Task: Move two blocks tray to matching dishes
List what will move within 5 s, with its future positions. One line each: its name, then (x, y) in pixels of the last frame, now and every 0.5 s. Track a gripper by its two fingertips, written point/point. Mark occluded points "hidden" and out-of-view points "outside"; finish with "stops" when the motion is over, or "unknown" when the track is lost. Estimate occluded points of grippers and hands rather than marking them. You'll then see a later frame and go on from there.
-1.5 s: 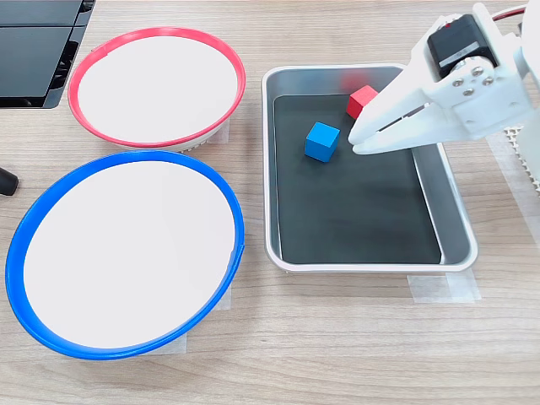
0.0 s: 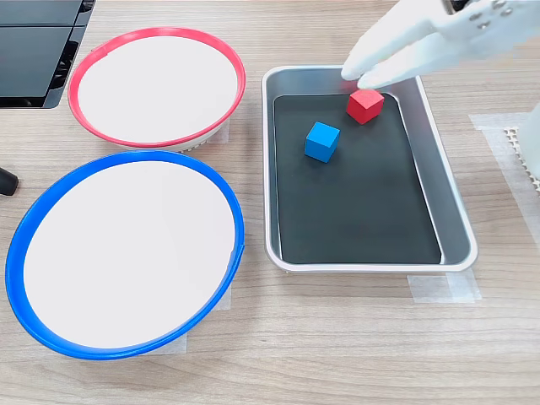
blue block: (322, 142) (322, 141) (305, 141) (228, 158) (163, 216) (111, 262) stops
red block: (364, 105) (364, 105) (364, 105) (364, 105) (364, 105) (364, 105) (364, 104) (347, 100) (282, 82) (239, 85) (202, 93)
gripper: (361, 79)/(351, 72) (328, 118)/(319, 144) (319, 131)/(317, 141) (207, 165)/(197, 173) (179, 230)/(157, 257) (362, 70)/(362, 71) (355, 69)/(371, 83) (355, 99)/(374, 115) (320, 95)/(326, 104) (164, 76)/(159, 84) (163, 64)/(149, 83)

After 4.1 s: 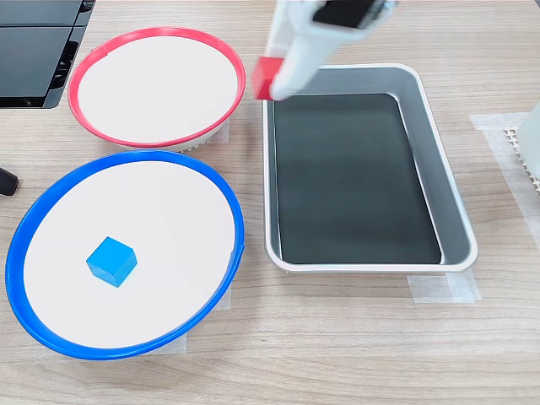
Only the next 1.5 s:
red block: (269, 78) (232, 86) (195, 94) (158, 102)
gripper: (279, 80)/(282, 91) (170, 85)/(166, 93) (149, 30)/(143, 33) (289, 68)/(289, 67)

